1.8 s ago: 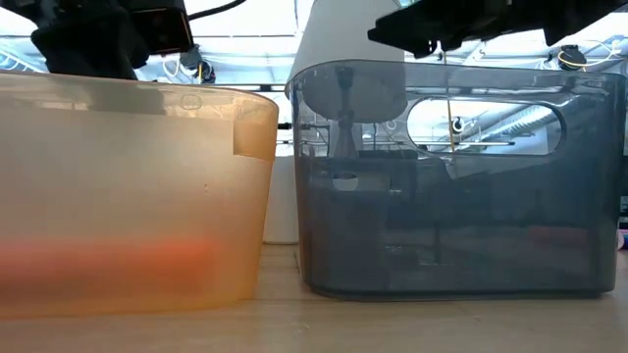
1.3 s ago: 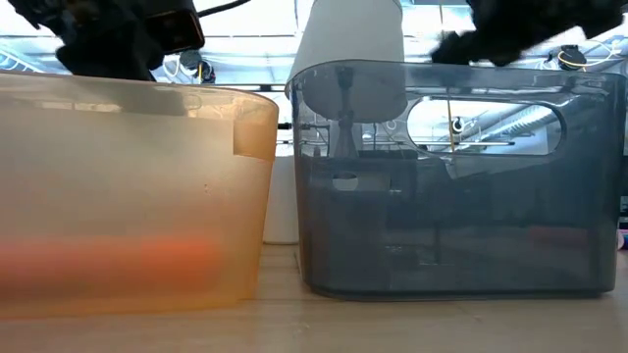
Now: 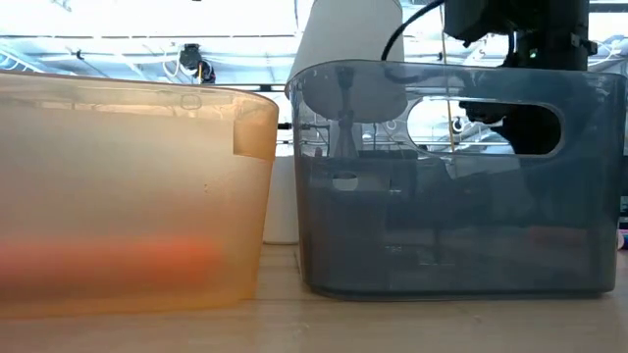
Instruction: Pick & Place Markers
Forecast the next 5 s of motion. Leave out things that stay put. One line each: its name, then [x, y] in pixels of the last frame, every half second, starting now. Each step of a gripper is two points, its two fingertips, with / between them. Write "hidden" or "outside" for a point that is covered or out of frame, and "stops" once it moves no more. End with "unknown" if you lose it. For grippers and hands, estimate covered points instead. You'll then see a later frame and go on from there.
orange marker: [574, 237] [565, 237] [569, 238] [525, 178] [407, 49] [389, 6] [399, 3] [404, 4] [400, 2] [316, 12] [204, 55]
robot's left gripper: outside outside outside outside outside outside outside outside outside outside [222, 76]/[219, 65]
robot's right gripper: [544, 195]/[563, 192] [569, 223]/[590, 221] [576, 257]/[594, 255] [527, 219]/[531, 218] [392, 35]/[393, 39] outside outside outside outside outside/[403, 2] outside

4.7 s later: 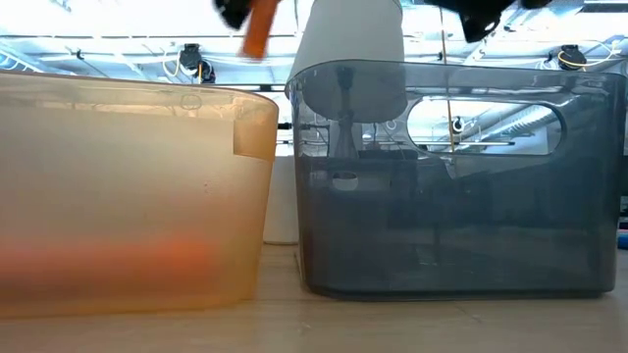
orange marker: [261, 20] [167, 78] hidden hidden hidden hidden hidden hidden hidden hidden hidden
robot's left gripper: outside [187, 138]/[184, 132] [196, 139]/[173, 109] outside outside [253, 3]/outside [252, 4]/outside [252, 3]/outside stops
robot's right gripper: outside outside outside outside outside outside outside outside [617, 163]/[617, 163] outside outside

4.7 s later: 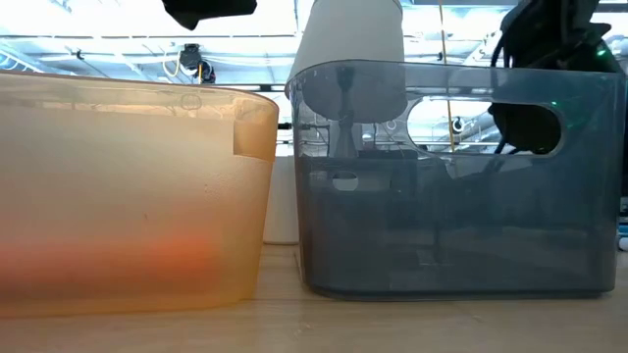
robot's left gripper: [254, 7]/outside [253, 8]/outside [251, 14]/outside [252, 15]/outside [253, 24]/outside stops
robot's right gripper: outside [562, 199]/[562, 199] [565, 128]/[565, 128] outside outside outside outside outside outside outside outside

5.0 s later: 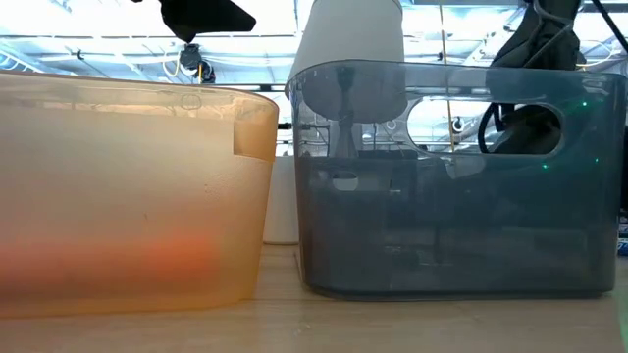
robot's left gripper: [253, 24]/outside [253, 25]/outside [254, 22]/outside [254, 25]/outside [252, 26]/outside [254, 23]/outside [254, 22]/outside [255, 21]/outside [257, 44]/outside [324, 8]/outside [382, 12]/outside

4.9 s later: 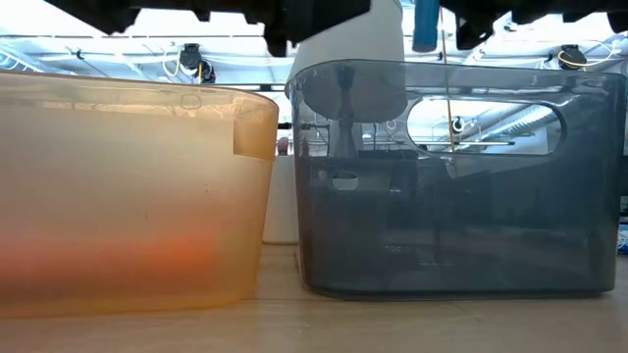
robot's left gripper: [369, 2]/outside [446, 22]/outside outside outside [120, 114]/[111, 107] [75, 178]/[55, 172] outside outside outside outside outside
robot's right gripper: outside outside outside outside outside outside outside [550, 135]/[555, 135] [614, 211]/[618, 208] outside [606, 220]/[606, 219]

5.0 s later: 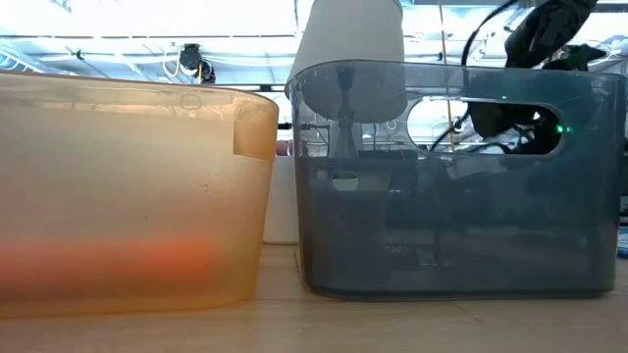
red marker: hidden hidden hidden [608, 222] [512, 150] [446, 86] [442, 56] [437, 27] [423, 14] [382, 16] [379, 10]
robot's left gripper: outside outside outside outside outside outside [390, 33]/[397, 16] outside [394, 21]/outside [397, 12]/outside outside
robot's right gripper: [606, 220]/[606, 219] [603, 204]/[604, 203] outside outside [493, 155]/[495, 155] outside outside outside outside outside outside

